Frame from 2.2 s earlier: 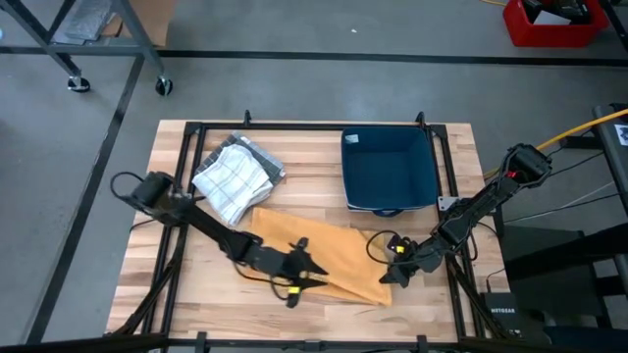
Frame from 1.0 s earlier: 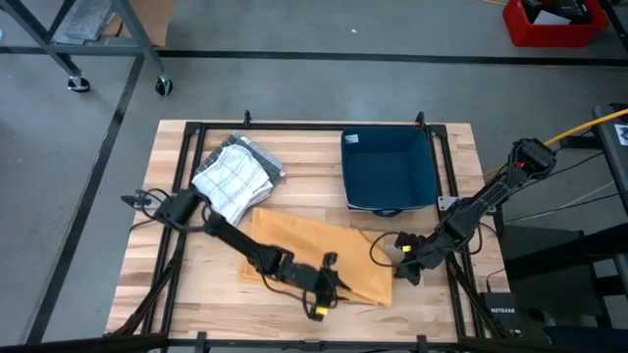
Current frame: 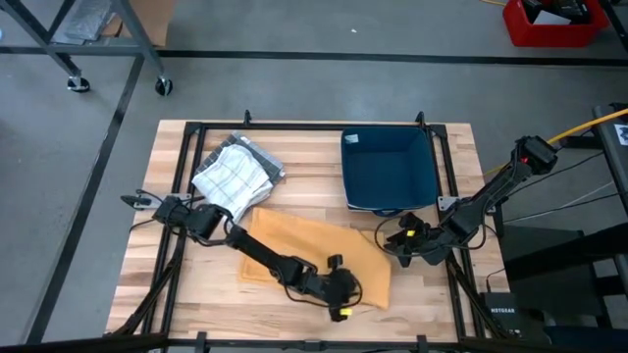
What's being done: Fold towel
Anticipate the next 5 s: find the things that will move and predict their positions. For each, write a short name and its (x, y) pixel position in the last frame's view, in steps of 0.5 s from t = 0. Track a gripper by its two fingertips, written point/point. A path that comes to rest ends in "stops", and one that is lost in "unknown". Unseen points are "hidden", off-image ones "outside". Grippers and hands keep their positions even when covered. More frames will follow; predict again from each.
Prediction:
orange towel: (316, 259) (314, 274) stops
robot's left gripper: (360, 285)/(361, 293) (344, 313)/(343, 321) (351, 314)/(352, 324) (365, 323)/(362, 336) (361, 319)/(360, 333) (359, 327)/(356, 342) (345, 315)/(342, 329) (344, 314)/(339, 327) (345, 311)/(341, 324) (343, 301)/(339, 314) (343, 303)/(341, 312)
robot's right gripper: (384, 247)/(387, 241) (383, 248)/(386, 242) (383, 248)/(386, 242) (387, 267)/(385, 257) (390, 273)/(388, 263) (391, 280)/(388, 266) (388, 280)/(387, 266) (381, 274)/(383, 261) (378, 275)/(381, 263) (372, 283)/(374, 272) (370, 288)/(371, 277)

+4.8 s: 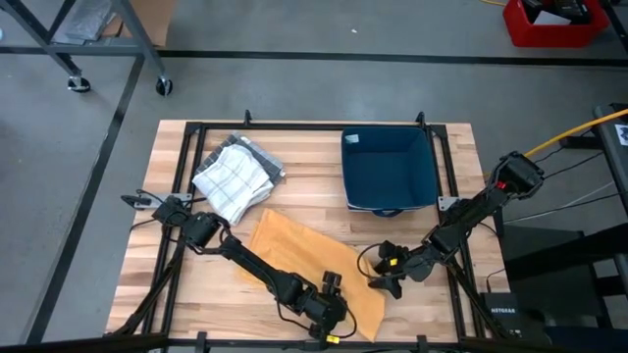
orange towel: (314, 275) (313, 276) (311, 282) (306, 281) (300, 279) (297, 277) (296, 277) (296, 277) (295, 276) (286, 267) (275, 264)
robot's left gripper: (344, 300)/(341, 312) (343, 313)/(343, 313) (343, 318)/(343, 318) (345, 315)/(345, 319) (335, 306)/(335, 307) (313, 297)/(313, 297) (298, 315)/(298, 315) (301, 308)/(301, 308) (321, 287)/(321, 287) (313, 268)/(313, 268) (289, 255)/(289, 255)
robot's right gripper: (369, 287)/(370, 275) (370, 286)/(371, 282) (361, 289)/(360, 289) (346, 273)/(346, 272) (330, 278)/(330, 277) (321, 276)/(322, 274) (322, 276)/(322, 275) (322, 276)/(322, 275) (319, 276)/(319, 275) (302, 256)/(302, 255) (276, 248)/(277, 247)

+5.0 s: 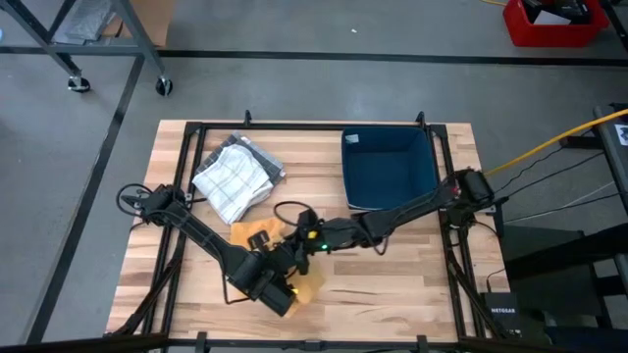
robot's left gripper: (289, 255)/(289, 255) (256, 255)/(256, 255) (249, 250)/(252, 255) (234, 258)/(241, 268) (218, 274)/(226, 284) (212, 284)/(220, 294) (233, 285)/(241, 295) (246, 292)/(254, 301) (254, 323)/(260, 334) (263, 318)/(270, 328) (256, 305)/(261, 310)
robot's right gripper: (276, 248)/(277, 247) (248, 251)/(248, 250) (249, 253)/(250, 247) (248, 252)/(252, 240) (246, 249)/(251, 238) (249, 255)/(256, 249) (254, 266)/(258, 256) (275, 286)/(278, 272) stops

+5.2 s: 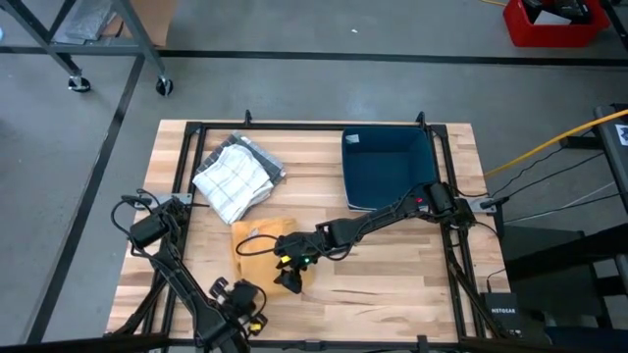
robot's left gripper: (251, 296)/(254, 299) (246, 289)/(247, 290) (250, 302)/(251, 304) (258, 285)/(260, 287) (259, 322)/(260, 323) (259, 322)/(260, 323) (257, 323)/(259, 325) (258, 323)/(259, 325) (259, 314)/(260, 316) stops
robot's right gripper: (274, 283)/(277, 269) (276, 279)/(278, 264) (277, 275)/(280, 260) (269, 276)/(272, 261) (272, 290)/(273, 275) (269, 291)/(268, 274) (269, 291)/(268, 274) (272, 296)/(270, 279) (271, 290)/(270, 283) (268, 289)/(268, 288) (258, 290)/(258, 289)

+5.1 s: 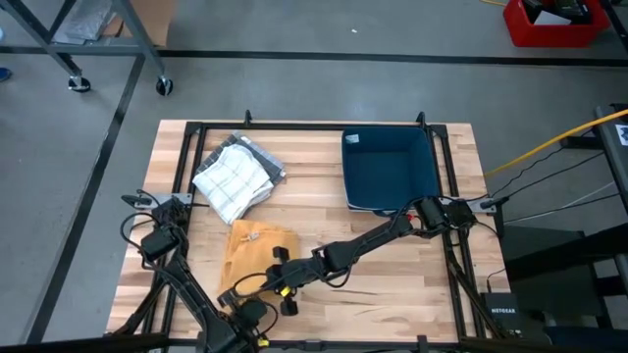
robot's left gripper: (254, 312)/(255, 313) (241, 293)/(241, 293) (237, 286)/(238, 287) (223, 283)/(232, 288) (222, 289)/(230, 292) (229, 302)/(234, 304) (254, 277)/(255, 278) (255, 288)/(255, 288) (256, 287)/(256, 287) (248, 275)/(248, 275) (243, 267)/(243, 267)
robot's right gripper: (260, 289)/(260, 289) (264, 289)/(264, 289) (267, 294)/(267, 293) (268, 300)/(267, 287) (266, 302)/(264, 286) (262, 302)/(261, 286) (260, 271)/(261, 261) (282, 244)/(284, 237) (284, 245)/(285, 237) (270, 244)/(271, 236) (269, 238)/(268, 229)

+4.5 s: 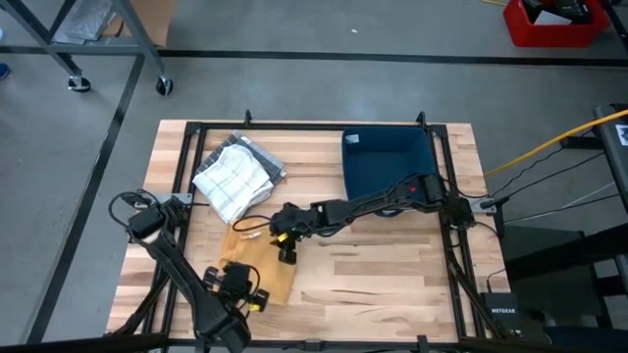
orange towel: (257, 263) (257, 263) (257, 263) (257, 263) (255, 264) (255, 265) (254, 265) (254, 266) (260, 265) (269, 264) (270, 264)
robot's left gripper: (249, 276)/(249, 276) (243, 267)/(243, 267) (261, 288)/(261, 289) (275, 293)/(275, 293) (269, 285)/(271, 290) (274, 294)/(278, 308) (276, 296)/(281, 309) (279, 300)/(284, 311) (284, 307)/(286, 310) (289, 315)/(289, 315) (299, 314)/(303, 322)
robot's right gripper: (270, 245)/(272, 237) (268, 238)/(267, 229) (283, 239)/(281, 228) (300, 240)/(295, 224) (302, 240)/(296, 224) (309, 250)/(297, 238) (307, 255)/(294, 245) (305, 253)/(295, 245) (308, 249)/(307, 248) (320, 247)/(319, 247) (315, 245)/(314, 244)

